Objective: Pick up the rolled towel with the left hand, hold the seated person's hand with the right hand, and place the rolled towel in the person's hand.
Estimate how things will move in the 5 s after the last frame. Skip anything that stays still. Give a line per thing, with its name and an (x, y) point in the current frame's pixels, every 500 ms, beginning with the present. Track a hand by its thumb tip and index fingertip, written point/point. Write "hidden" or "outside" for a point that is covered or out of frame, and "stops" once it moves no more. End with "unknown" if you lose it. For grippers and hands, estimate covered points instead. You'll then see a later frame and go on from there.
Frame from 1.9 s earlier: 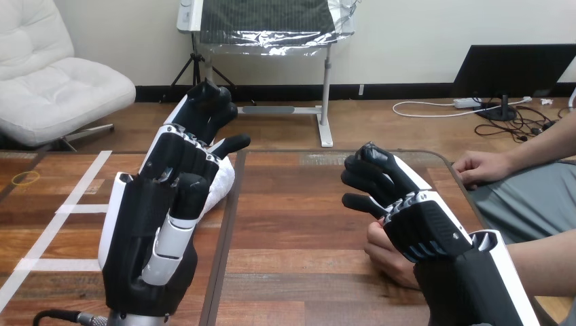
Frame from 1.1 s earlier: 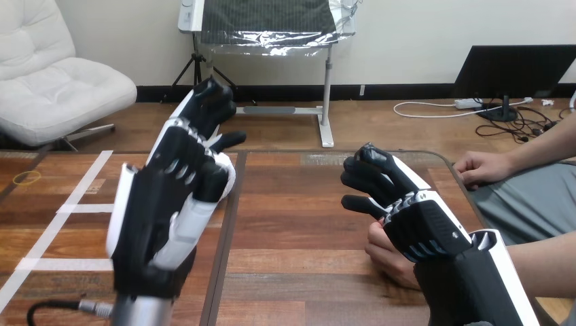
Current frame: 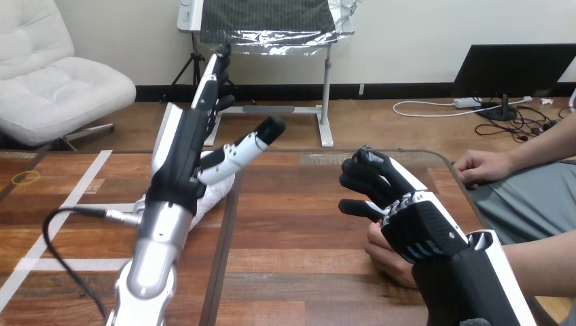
left robot hand: (279, 122)/(226, 45) (277, 114)/(221, 50) (271, 117)/(215, 66) (269, 124)/(212, 81) (267, 133)/(211, 88) (264, 141)/(209, 91) (255, 136)/(197, 85) (250, 143)/(190, 92) (247, 149)/(186, 98) (246, 155)/(184, 104) (244, 161)/(182, 112)
right robot hand: (414, 242)/(359, 154) (413, 242)/(358, 154) (412, 242)/(357, 154) (413, 242)/(356, 155) (415, 242)/(357, 155) (419, 240)/(359, 155) (427, 239)/(366, 151) (428, 239)/(367, 151) (428, 239)/(367, 151) (431, 239)/(370, 149) (435, 241)/(375, 149)

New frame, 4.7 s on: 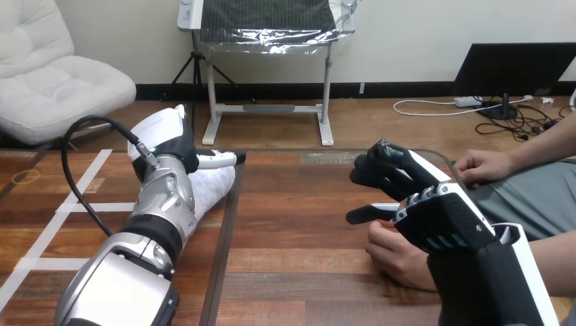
rolled white towel: (186, 193) (186, 193) (186, 193) (186, 193) (186, 193) (186, 193) (186, 193) (186, 193) (187, 194) (191, 197) (195, 201)
left robot hand: (245, 158)/(183, 106) (243, 164)/(181, 116) (241, 170)/(179, 126) (239, 177)/(178, 134) (239, 182)/(178, 139) (240, 189)/(179, 145) (239, 200)/(178, 156) (239, 207)/(178, 163) (238, 211)/(179, 166) (229, 214)/(181, 168) (220, 218)/(183, 170)
right robot hand: (432, 239)/(373, 148) (436, 242)/(376, 150) (440, 245)/(380, 153) (444, 248)/(385, 155) (448, 248)/(390, 153) (451, 246)/(392, 149) (454, 245)/(390, 148) (455, 243)/(385, 149) (456, 244)/(385, 148) (461, 247)/(381, 157) (465, 250)/(378, 165)

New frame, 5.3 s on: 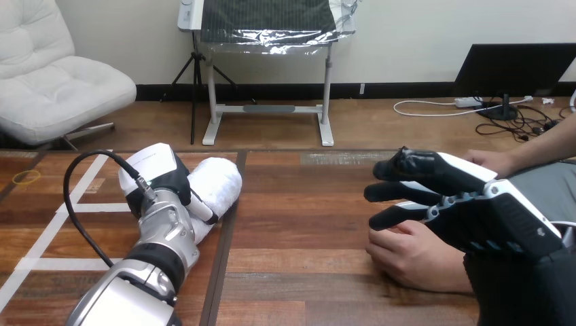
rolled white towel: (197, 204) (198, 205) (197, 205) (195, 206) (195, 207) (195, 208) (195, 209) (198, 208) (214, 209) (234, 211) (253, 213)
left robot hand: (215, 220)/(184, 171) (215, 220)/(184, 172) (215, 219)/(184, 172) (215, 219)/(184, 172) (214, 220)/(184, 172) (216, 219)/(184, 172) (216, 217)/(184, 172) (219, 215)/(187, 171) (234, 214)/(200, 174) (253, 214)/(214, 178) (271, 213)/(229, 182)
right robot hand: (468, 252)/(375, 170) (470, 252)/(377, 168) (473, 251)/(379, 166) (473, 251)/(380, 166) (474, 251)/(378, 167) (474, 250)/(380, 167) (476, 248)/(382, 162) (473, 248)/(389, 152) (454, 255)/(392, 155) (431, 263)/(394, 160) (408, 272)/(396, 166)

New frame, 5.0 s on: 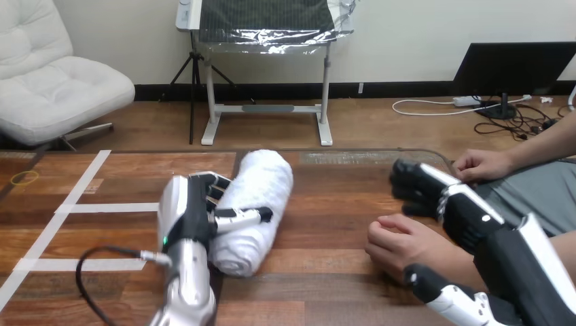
rolled white towel: (253, 213) (256, 226) (256, 240) (247, 243) (234, 226) (210, 175) (180, 121) (164, 89) (166, 91) (168, 93) (169, 95)
left robot hand: (271, 213)/(229, 182) (274, 227)/(231, 198) (275, 241)/(230, 213) (264, 242)/(219, 219) (251, 228)/(202, 205) (230, 185)/(170, 158) (208, 135)/(132, 100) (195, 106)/(111, 66) (197, 108)/(113, 66) (199, 111)/(115, 67) (199, 115)/(116, 70)
right robot hand: (408, 272)/(396, 166) (400, 279)/(393, 178) (397, 285)/(392, 191) (404, 278)/(401, 191) (411, 267)/(410, 184) (418, 246)/(422, 159) (426, 220)/(438, 126) (430, 213)/(445, 116) (428, 236)/(438, 141) (427, 258)/(430, 167) (428, 276)/(425, 191)

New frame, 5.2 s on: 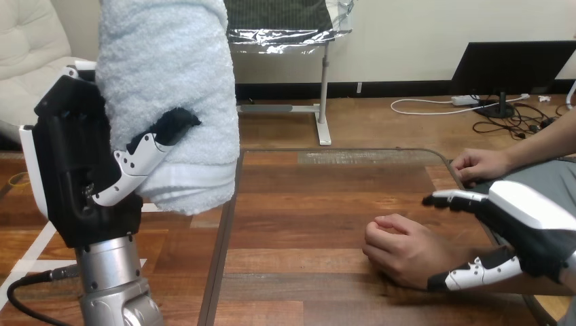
left robot hand: (199, 117)/(117, 71) (200, 119)/(118, 73) (200, 122)/(119, 76) (199, 126)/(120, 80) (198, 128)/(120, 82) (197, 128)/(119, 82) (194, 125)/(116, 83) stops
right robot hand: (428, 284)/(423, 201) (432, 297)/(425, 220) (440, 301)/(432, 224) (448, 304)/(437, 227) (454, 308)/(438, 229) (463, 310)/(443, 232) (468, 312)/(447, 233) (475, 314)/(454, 238) (481, 313)/(458, 242) (482, 311)/(462, 245) (482, 311)/(465, 247)

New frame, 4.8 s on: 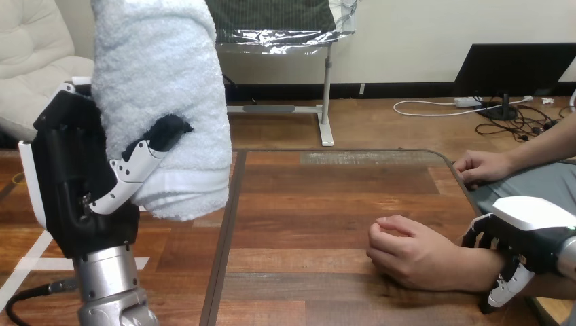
rolled white towel: (162, 100) (163, 100) (164, 101) (164, 101) (165, 102) (166, 104) (180, 108) (207, 119) (228, 126) (249, 131) (269, 132)
left robot hand: (191, 123)/(112, 84) (192, 124)/(113, 84) (192, 124)/(114, 84) (192, 125)/(115, 85) (192, 125)/(115, 85) (194, 128)/(117, 87) (206, 135)/(135, 96) (229, 143)/(167, 106) (247, 146)/(192, 111) (267, 148)/(217, 113) (284, 149)/(238, 114)
right robot hand: (482, 311)/(464, 247) (482, 311)/(467, 248) (482, 310)/(469, 249) (482, 309)/(471, 250) (482, 308)/(473, 250) (481, 305)/(475, 249) (481, 299)/(477, 245) (480, 287)/(476, 234) (475, 269)/(474, 213) (469, 254)/(469, 195) (466, 249)/(466, 187)
human hand on the left: (377, 220)/(370, 230) (375, 221)/(368, 231) (375, 222)/(367, 232) (376, 222)/(369, 232) (379, 222)/(372, 232) (381, 222)/(373, 232) (379, 220)/(369, 231) (377, 208)/(356, 225) (376, 178)/(348, 204) (374, 152)/(348, 176) (373, 142)/(350, 164)

